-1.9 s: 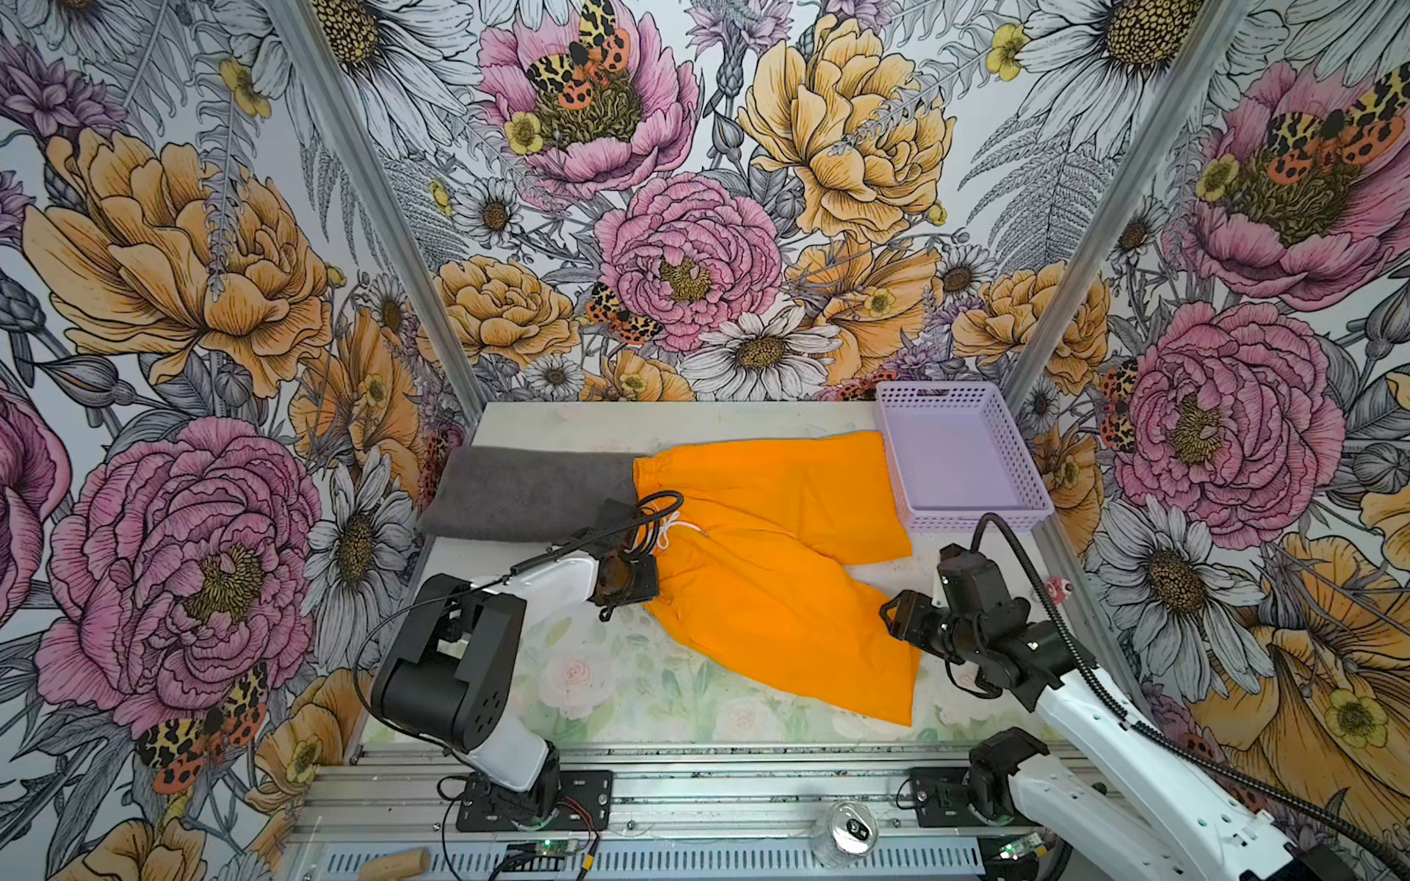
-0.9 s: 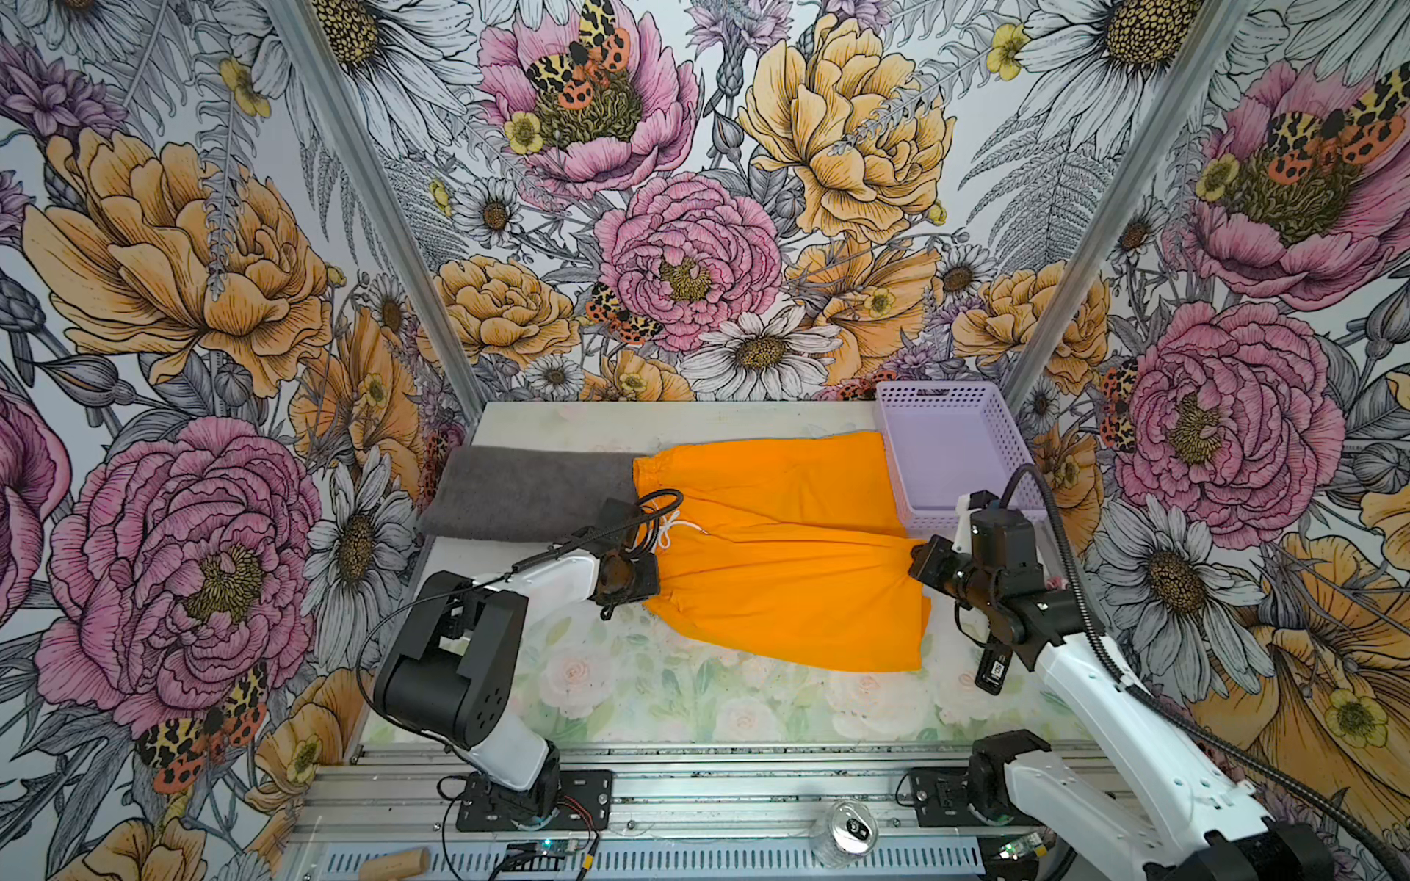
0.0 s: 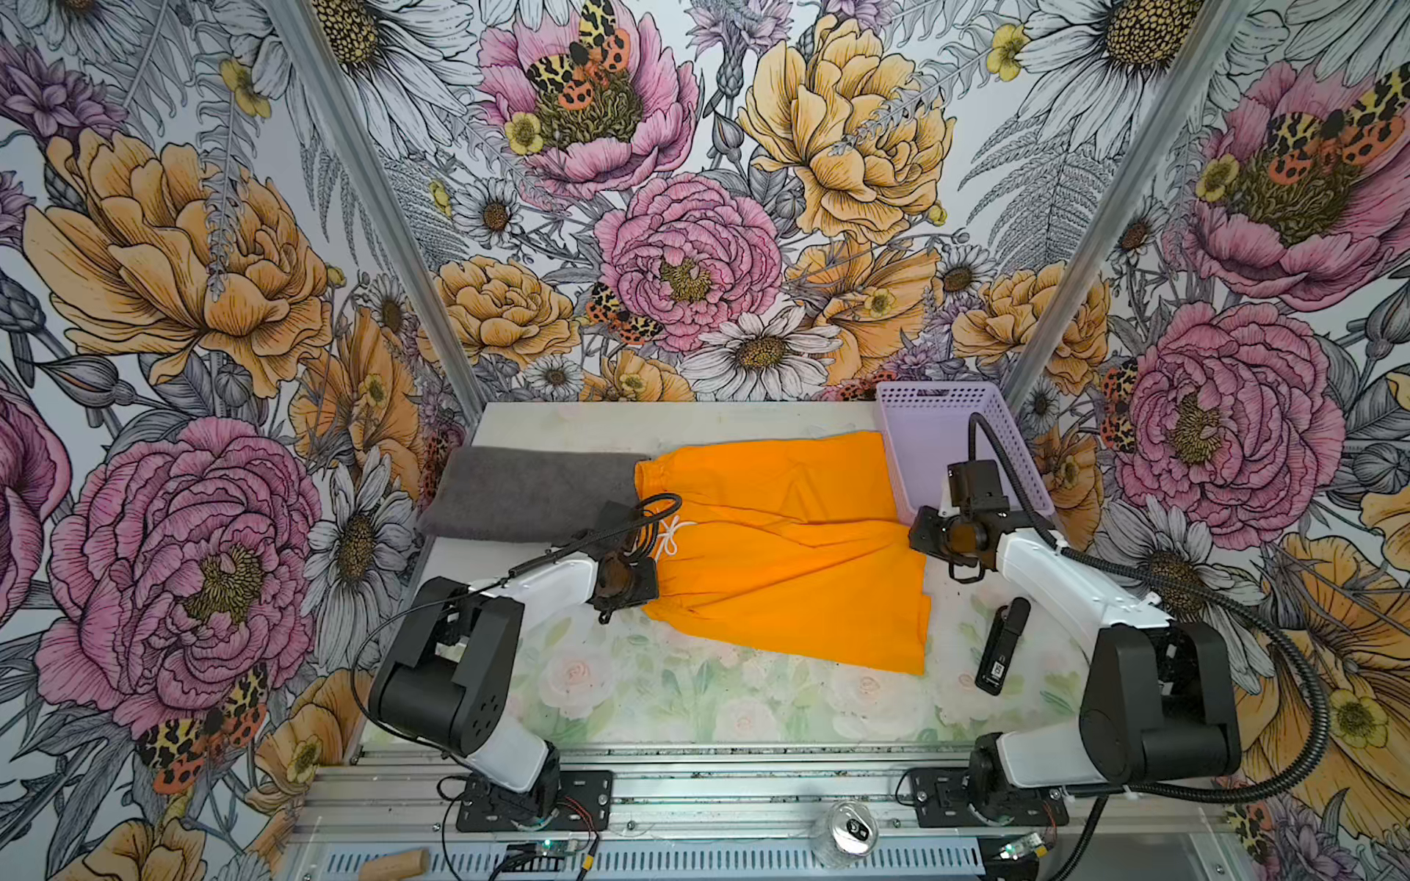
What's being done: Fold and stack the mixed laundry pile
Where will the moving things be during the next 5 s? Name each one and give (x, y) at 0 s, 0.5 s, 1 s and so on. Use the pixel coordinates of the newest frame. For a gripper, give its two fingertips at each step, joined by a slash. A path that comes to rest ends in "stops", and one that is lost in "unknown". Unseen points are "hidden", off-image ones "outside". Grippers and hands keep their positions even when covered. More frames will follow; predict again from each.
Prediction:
orange shorts: (784, 546) (784, 546) (784, 546) (784, 546) (782, 540) (786, 557) (789, 573) stops
left gripper: (648, 603)/(648, 597) (646, 606)/(646, 599) (645, 606)/(645, 599) (645, 606)/(645, 599) (641, 610)/(641, 603) (645, 643)/(645, 634) (649, 673)/(649, 662) (659, 681)/(658, 668) (669, 690)/(667, 677) (674, 690)/(671, 680) (680, 674)/(680, 667)
right gripper: (910, 544)/(914, 531) (916, 620)/(914, 603) (908, 640)/(902, 628) (908, 635)/(905, 628) (927, 608)/(925, 601) (946, 626)/(945, 619) (963, 641)/(963, 634) stops

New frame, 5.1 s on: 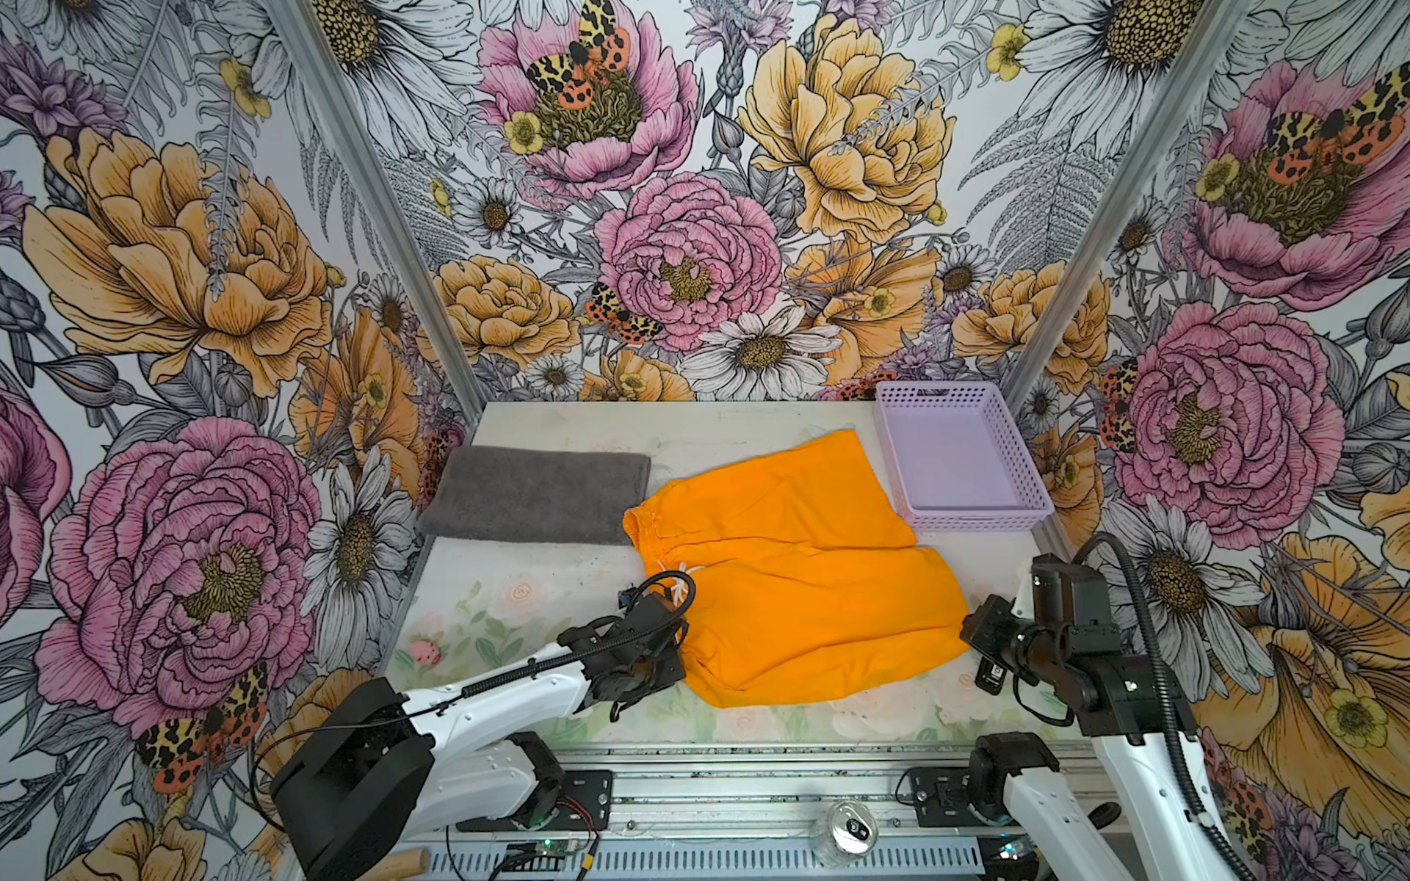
orange shorts: (795, 577) (791, 584) (799, 596) (799, 585) (801, 568) (799, 553) (793, 550) (787, 543) (777, 540) (768, 536) (763, 541)
left gripper: (681, 672)/(681, 665) (656, 670)/(656, 664) (643, 672)/(643, 666) (634, 629)/(634, 622) (632, 588)/(632, 582) (628, 573)/(628, 566) (630, 571)/(630, 564) (624, 576)/(624, 570) (618, 579)/(618, 572) stops
right gripper: (963, 639)/(963, 632) (983, 644)/(983, 638) (1016, 653)/(1016, 647) (997, 581)/(997, 574) (940, 485)/(940, 479) (888, 440)/(888, 434) (863, 435)/(863, 428) (848, 418)/(848, 412) (827, 414)/(829, 408) (814, 406)/(817, 400) (809, 422)/(811, 416)

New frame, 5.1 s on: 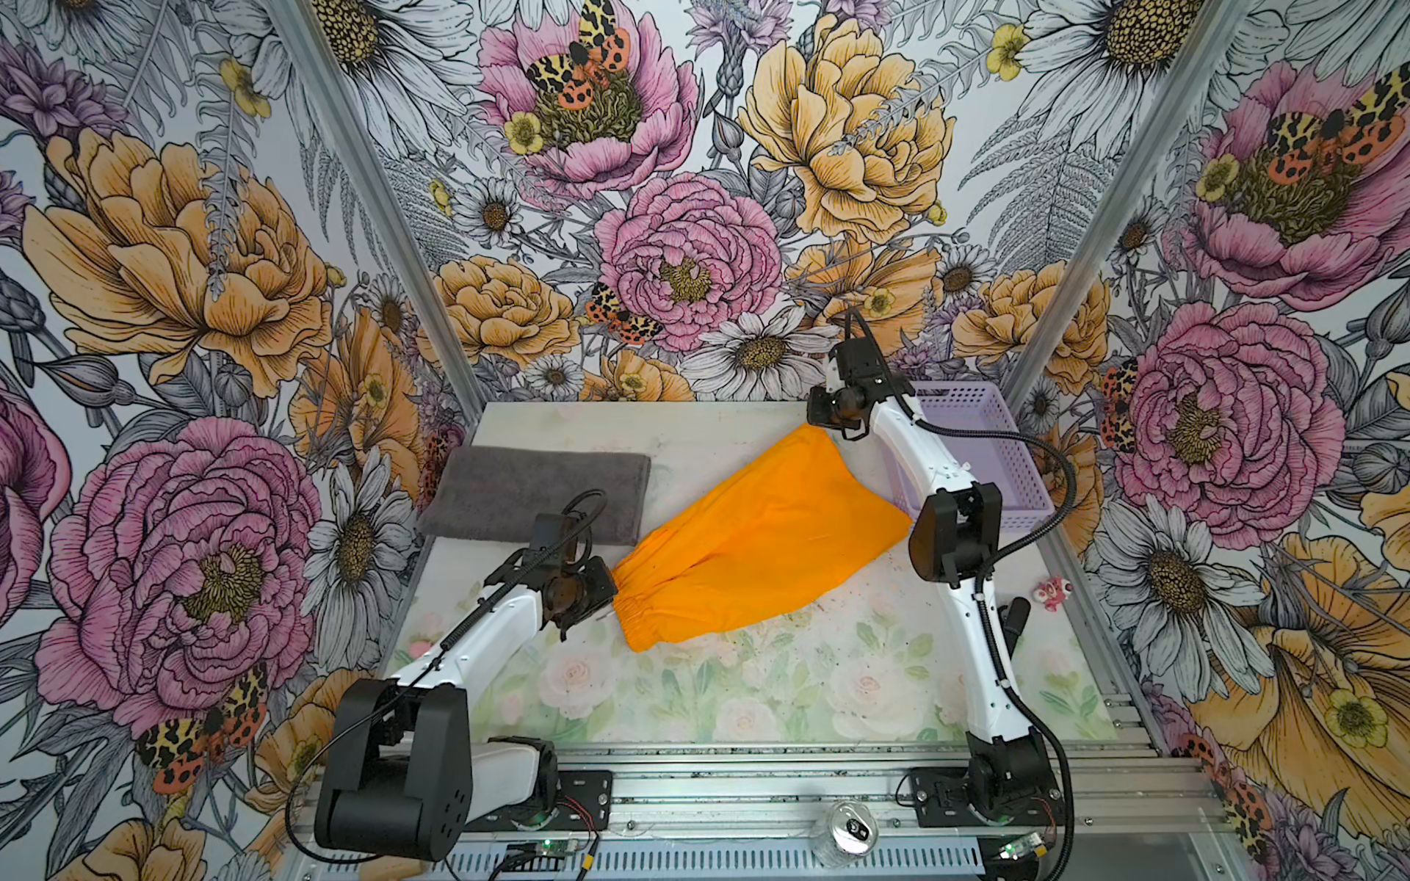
orange shorts: (762, 542) (762, 545) (762, 546) (766, 553) (776, 576) (783, 582) (785, 583) (787, 579) (791, 575) (773, 580) (741, 594)
left gripper: (615, 588)/(615, 581) (622, 595)/(615, 565) (655, 597)/(650, 562) (658, 590)/(657, 576) (658, 595)/(658, 582) (647, 598)/(641, 562) (661, 608)/(659, 581) (662, 596)/(662, 587) (667, 590)/(667, 581) (646, 589)/(646, 580) (624, 590)/(624, 581)
right gripper: (808, 425)/(811, 418) (827, 436)/(822, 424) (841, 498)/(836, 483) (853, 545)/(850, 535) (871, 590)/(869, 581) (877, 599)/(875, 590) (877, 597)/(875, 588) (877, 597)/(875, 588) (876, 593)/(874, 584) (836, 583)/(833, 574) (743, 584)/(739, 576)

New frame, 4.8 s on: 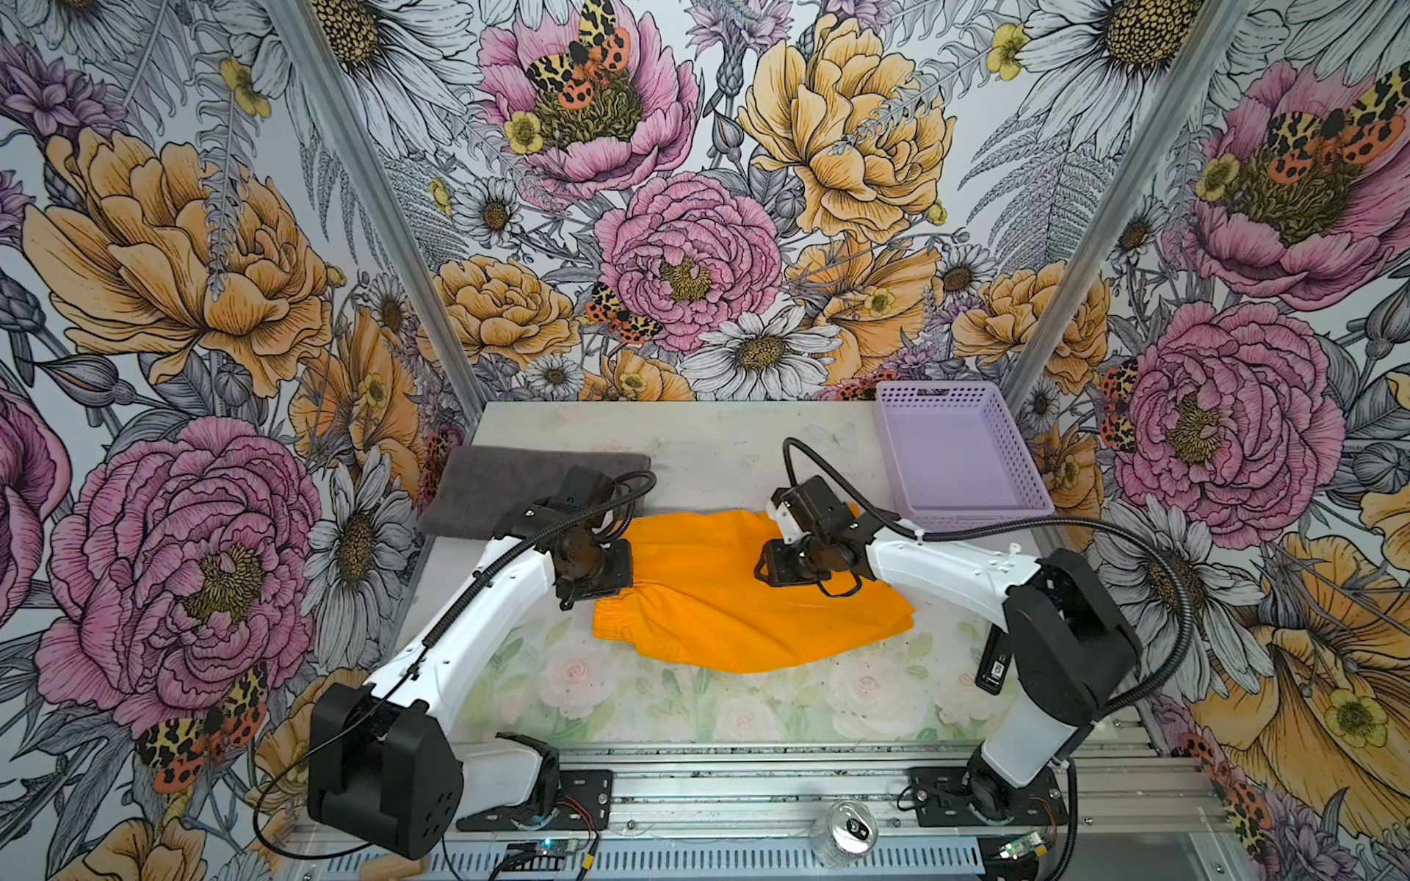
orange shorts: (751, 588) (724, 602) (722, 607) (737, 605) (751, 603) (758, 608) stops
left gripper: (628, 590)/(628, 581) (618, 589)/(618, 580) (645, 584)/(647, 577) (695, 577)/(700, 572) (745, 570)/(754, 568) (727, 546)/(800, 546) (667, 581)/(738, 575) (653, 604)/(721, 593) (650, 604)/(718, 591) stops
right gripper: (760, 579)/(756, 570) (718, 592)/(713, 585) (726, 607)/(722, 599) (768, 623)/(765, 615) (811, 639)/(808, 630) (842, 630)/(842, 612) (822, 610)/(817, 588) (853, 645)/(848, 613) (841, 617)/(837, 592) (825, 584)/(823, 568) (831, 567)/(829, 555)

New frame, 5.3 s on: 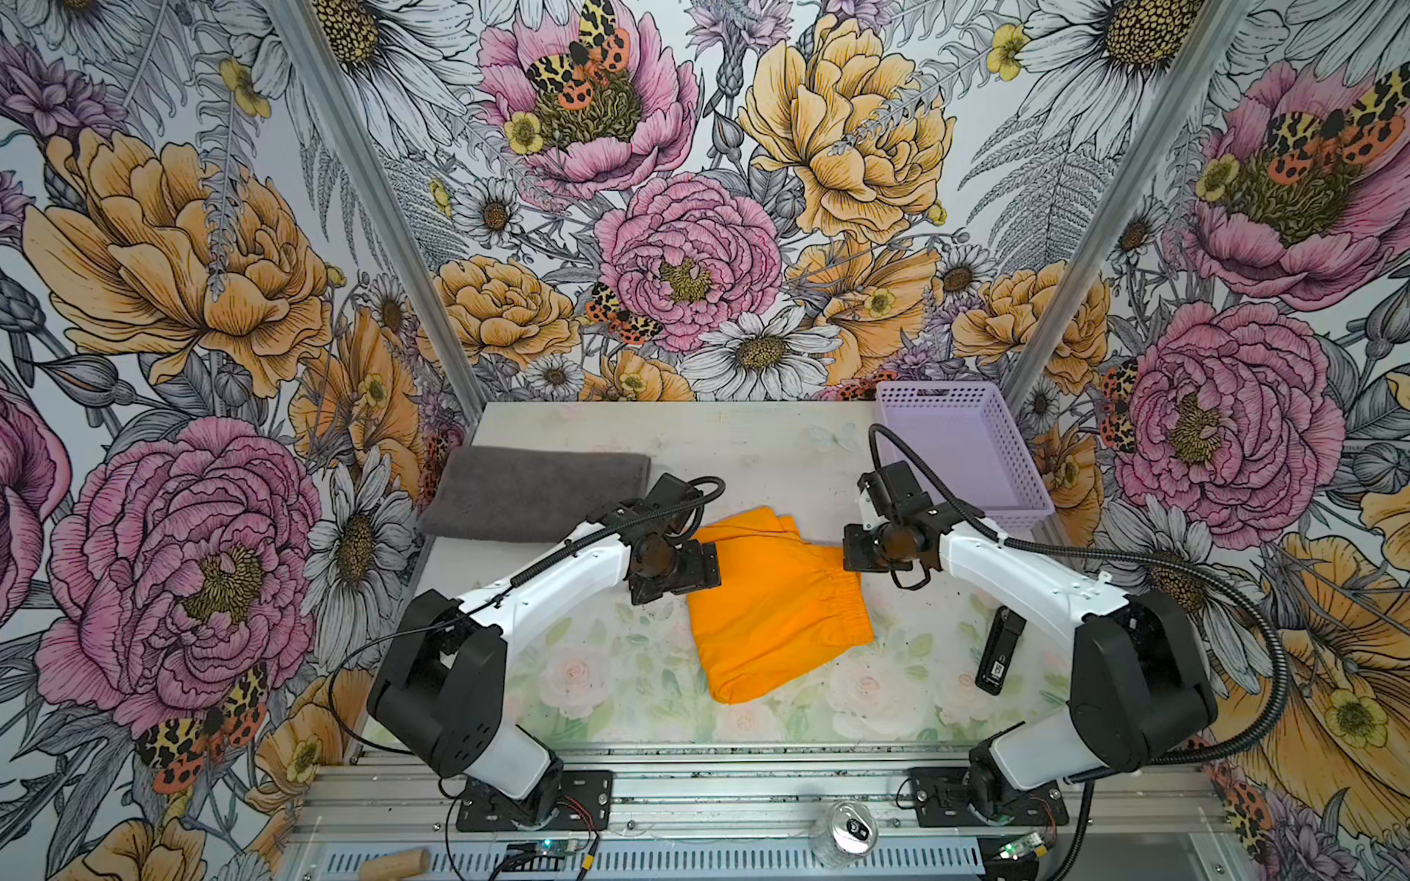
orange shorts: (771, 599) (780, 597) (780, 597) (779, 596) (778, 591) (780, 583) (773, 584) (773, 590) (769, 588) (767, 586) (778, 564)
left gripper: (645, 601)/(712, 586) (643, 606)/(712, 590) (645, 610)/(714, 593) (645, 611)/(716, 595) (643, 614)/(714, 599) (643, 614)/(714, 599) (643, 614)/(713, 598) (645, 604)/(715, 589) (676, 542)/(740, 544) (661, 553)/(720, 557) (648, 608)/(712, 610)
right gripper: (848, 568)/(846, 555) (844, 566)/(842, 548) (850, 561)/(845, 540) (839, 584)/(835, 570) (837, 563)/(834, 554) (831, 527)/(827, 520) (823, 529)/(819, 522) (830, 551)/(824, 540) (822, 599)/(806, 577) (815, 610)/(808, 597) (820, 553)/(813, 540)

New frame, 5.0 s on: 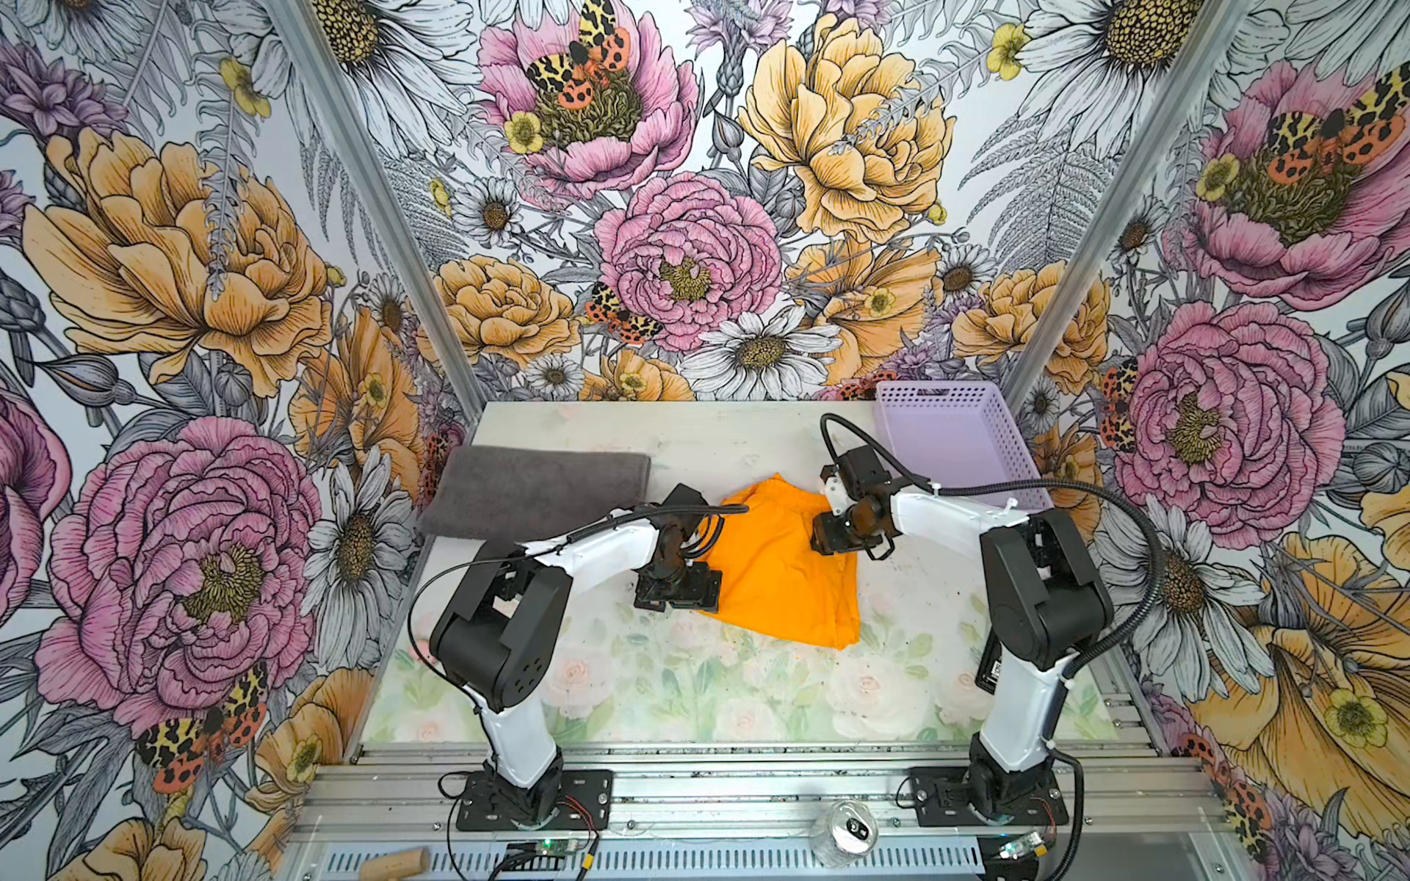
orange shorts: (778, 564) (770, 560) (768, 557) (767, 553) (767, 551) (767, 551) (767, 551) (767, 550) (767, 549) (759, 552) (734, 542)
left gripper: (648, 608)/(712, 610) (684, 555)/(717, 546) (691, 546)/(713, 531) (690, 549)/(707, 528) (696, 549)/(705, 525) (725, 544)/(716, 518) (732, 543)/(723, 519) (726, 546)/(719, 528) (721, 548)/(716, 538) (709, 550)/(706, 543) (687, 529)/(683, 522)
right gripper: (820, 553)/(813, 540) (825, 558)/(817, 541) (826, 562)/(818, 543) (826, 566)/(819, 545) (823, 567)/(817, 545) (812, 564)/(808, 542) (814, 564)/(812, 543) (819, 554)/(819, 539) (810, 545)/(812, 538) (805, 548)/(807, 541) (786, 540)/(789, 533)

